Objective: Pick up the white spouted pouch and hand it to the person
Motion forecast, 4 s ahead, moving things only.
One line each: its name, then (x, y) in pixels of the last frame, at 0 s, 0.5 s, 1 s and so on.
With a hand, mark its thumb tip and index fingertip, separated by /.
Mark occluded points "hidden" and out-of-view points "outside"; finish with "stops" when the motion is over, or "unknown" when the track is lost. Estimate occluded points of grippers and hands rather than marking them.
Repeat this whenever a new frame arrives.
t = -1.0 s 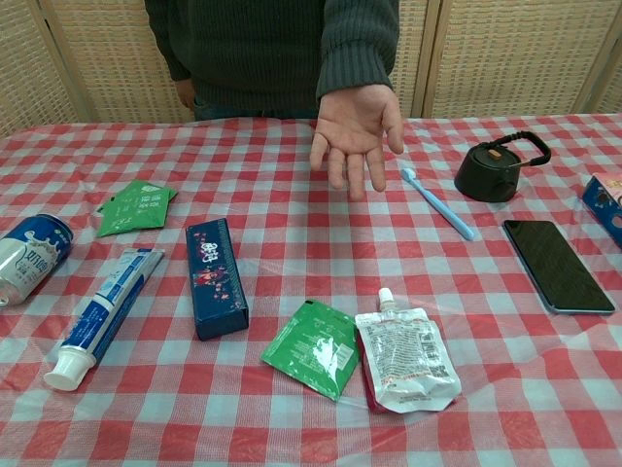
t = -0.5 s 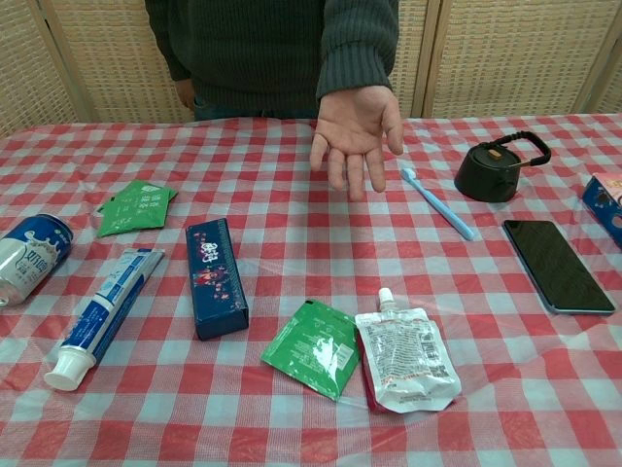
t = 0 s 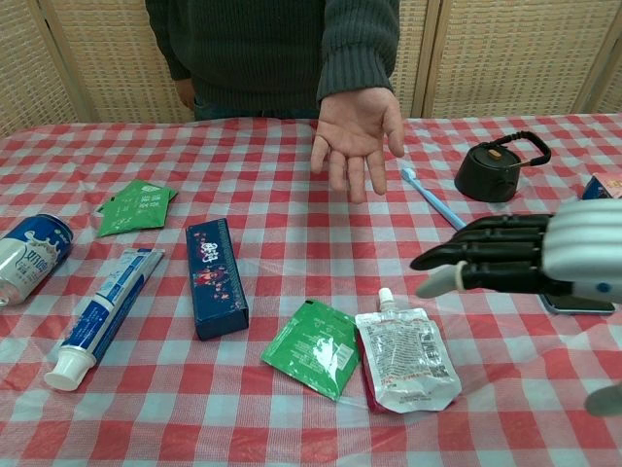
white spouted pouch: (406, 356) (406, 356) (407, 359) (409, 358) (405, 319) (366, 176) (387, 142) (383, 145) (381, 147)
dark red packet: (398, 370) (398, 370) (398, 371) (395, 356) (392, 298) (350, 175) (372, 157) (369, 159) (367, 161)
five-fingered robot hand: (587, 405)/(418, 293) (442, 370)/(305, 294) (427, 387)/(314, 333) (398, 368)/(356, 338) (383, 311)/(388, 289) (340, 161)/(346, 133) (377, 121)/(327, 72) (449, 51)/(403, 0) (555, 28)/(515, 0)
human hand on the right: (398, 156)/(380, 193) (398, 161)/(380, 199) (396, 164)/(379, 201) (396, 164)/(377, 201) (396, 162)/(378, 200) (401, 160)/(384, 198) (413, 156)/(397, 196) (411, 158)/(394, 197) (410, 160)/(393, 199)

